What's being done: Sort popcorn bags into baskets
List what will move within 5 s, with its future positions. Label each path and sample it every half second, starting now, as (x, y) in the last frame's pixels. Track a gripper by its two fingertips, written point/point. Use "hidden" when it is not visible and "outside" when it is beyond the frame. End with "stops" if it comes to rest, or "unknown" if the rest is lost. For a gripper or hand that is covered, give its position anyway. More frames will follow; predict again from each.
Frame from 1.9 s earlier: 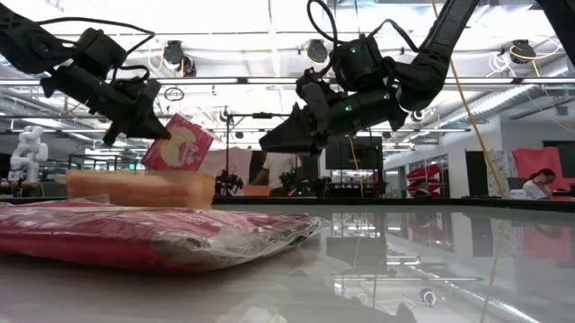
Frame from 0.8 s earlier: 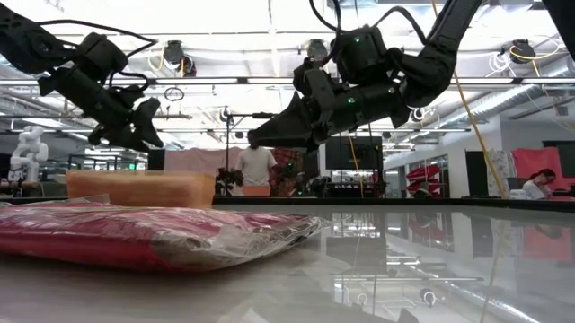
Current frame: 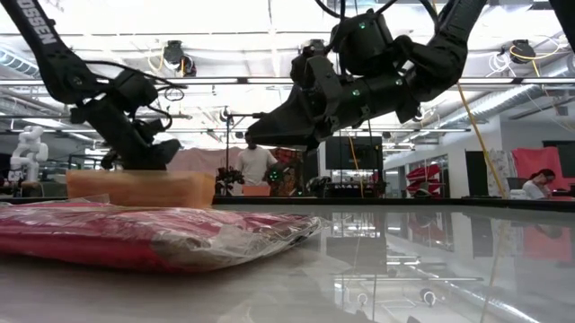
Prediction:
red popcorn bag: (146, 234) (146, 234) (146, 234) (146, 234) (146, 234) (146, 234) (146, 234) (146, 235) (147, 231) (212, 179) (267, 127)
robot's left gripper: (162, 181)/(169, 181) (166, 161)/(173, 161) (141, 171)/(149, 172) (142, 180)/(149, 181) (161, 153)/(168, 153) (189, 113)/(190, 110) (169, 101)/(168, 96) (169, 101)/(168, 95) (171, 98)/(169, 93) (171, 93)/(170, 85) (195, 89)/(193, 69)
robot's right gripper: (251, 133)/(253, 141) (251, 132)/(252, 141) (252, 136)/(254, 144) (252, 135)/(253, 144) (256, 120)/(256, 134) (219, 77)/(227, 99) (130, 133)/(154, 165) (102, 183)/(120, 206) (104, 209)/(105, 211) (203, 123)/(203, 123) (289, 52)/(289, 52)

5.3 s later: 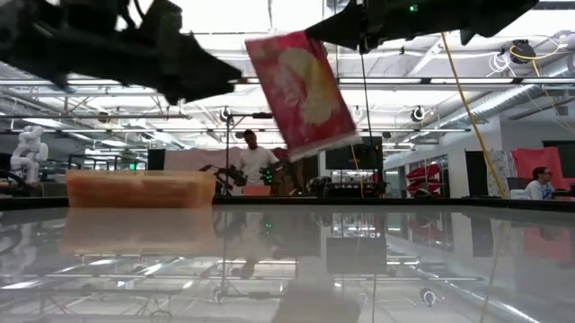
red popcorn bag: (300, 95) (305, 78) (310, 79) (307, 92) (292, 111) (255, 114) (221, 121) (217, 139) (217, 140) (217, 141) (234, 134)
robot's left gripper: (234, 87)/(240, 74) (263, 85)/(264, 72) (282, 96)/(285, 90) (283, 98)/(287, 89) (282, 122)/(282, 122) (235, 103)/(235, 103) (215, 93)/(214, 92) (204, 130)/(204, 129) (197, 134)/(196, 134) (201, 133)/(200, 133) (196, 137)/(193, 137)
robot's right gripper: (307, 32)/(307, 32) (306, 18)/(306, 18) (302, 18)/(302, 18) (302, 18)/(302, 18) (313, 70)/(314, 71) (306, 36)/(314, 48) (289, 29)/(295, 47) (272, 68)/(278, 80) (243, 80)/(254, 91) (238, 95)/(248, 103) (251, 126)/(252, 126)

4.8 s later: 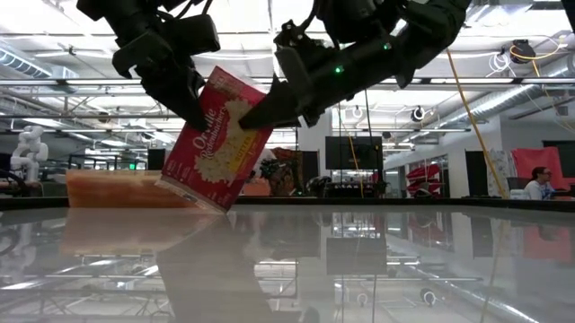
red popcorn bag: (218, 141) (258, 124) (277, 34) (261, 0) hidden hidden (230, 14) (185, 76) (175, 127) (177, 143) (177, 151)
robot's left gripper: (205, 131)/(204, 130) (189, 116)/(187, 116) (221, 75)/(223, 69) (223, 24)/(222, 8) outside outside (208, 2)/(209, 1) (174, 70)/(175, 70) (167, 117)/(167, 117) (170, 137)/(170, 136) (170, 138)/(170, 138)
robot's right gripper: (243, 125)/(246, 127) (279, 110)/(280, 110) (299, 31)/(299, 32) outside outside outside (266, 32)/(274, 40) (288, 86)/(294, 91) (297, 93)/(300, 98) stops

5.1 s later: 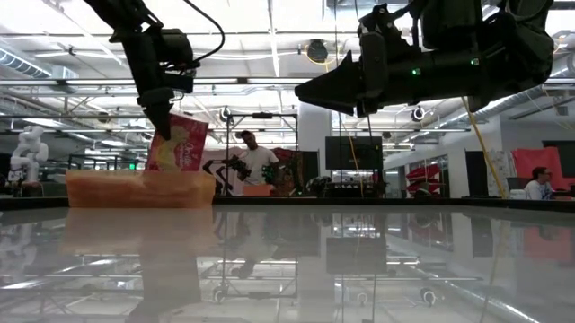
red popcorn bag: (176, 151) (150, 137) (120, 145) (123, 149) (126, 153) (115, 177) (110, 180) (107, 178) stops
robot's left gripper: (167, 139)/(168, 139) (145, 123)/(145, 122) (117, 127)/(117, 127) (108, 136)/(108, 138) (113, 134)/(116, 139) (116, 124)/(123, 134) (154, 150)/(159, 152) (120, 171)/(121, 173) (113, 167)/(113, 167) (108, 139)/(109, 137) outside

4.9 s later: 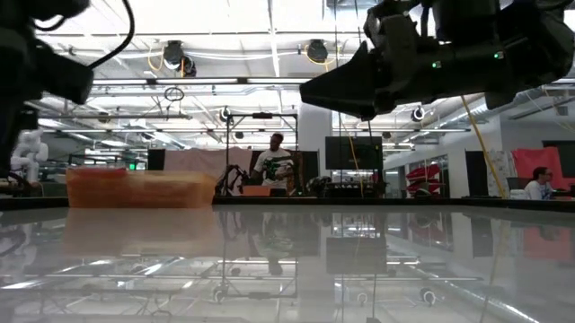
red popcorn bag: hidden hidden (18, 182) (173, 132) (236, 114) (253, 114) (245, 98) (237, 83) (198, 56) (207, 53) (181, 70)
robot's left gripper: outside outside outside (163, 73)/(163, 73) (206, 72)/(206, 72) (223, 74)/(223, 72) (188, 85)/(189, 75) (180, 98)/(183, 85) (205, 64)/(200, 28) (217, 41)/(216, 37) (189, 47)/(188, 46)
robot's right gripper: (301, 93)/(303, 100) (302, 95)/(303, 101) (297, 81)/(299, 90) (244, 57)/(250, 72) (252, 82)/(270, 91) (264, 108)/(266, 108) (278, 92)/(278, 91) (270, 73)/(269, 72) (247, 39)/(246, 37) (245, 44)/(244, 42) (252, 72)/(254, 56)

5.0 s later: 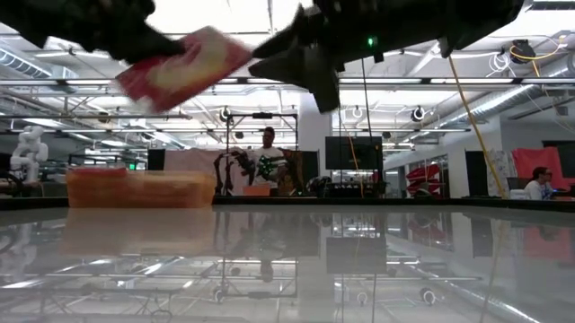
red popcorn bag: (181, 70) (160, 113) (174, 121) (192, 117) (259, 81) (281, 11) (258, 5) (234, 1) (202, 28) (184, 82) (184, 116)
robot's left gripper: (189, 47)/(188, 46) (166, 89)/(165, 88) (177, 97)/(176, 96) (184, 95)/(182, 94) (187, 75)/(191, 67) (200, 47)/(201, 28) (218, 4)/outside outside (188, 0)/outside (177, 58)/(176, 57) (186, 92)/(186, 92)
robot's right gripper: (252, 72)/(254, 56) (245, 39)/(256, 53) (221, 57)/(229, 76) (212, 92)/(213, 94) (287, 61)/(287, 61) (316, 3)/(317, 4) outside outside (271, 71)/(278, 79) (314, 103)/(317, 108) (322, 109)/(322, 113)

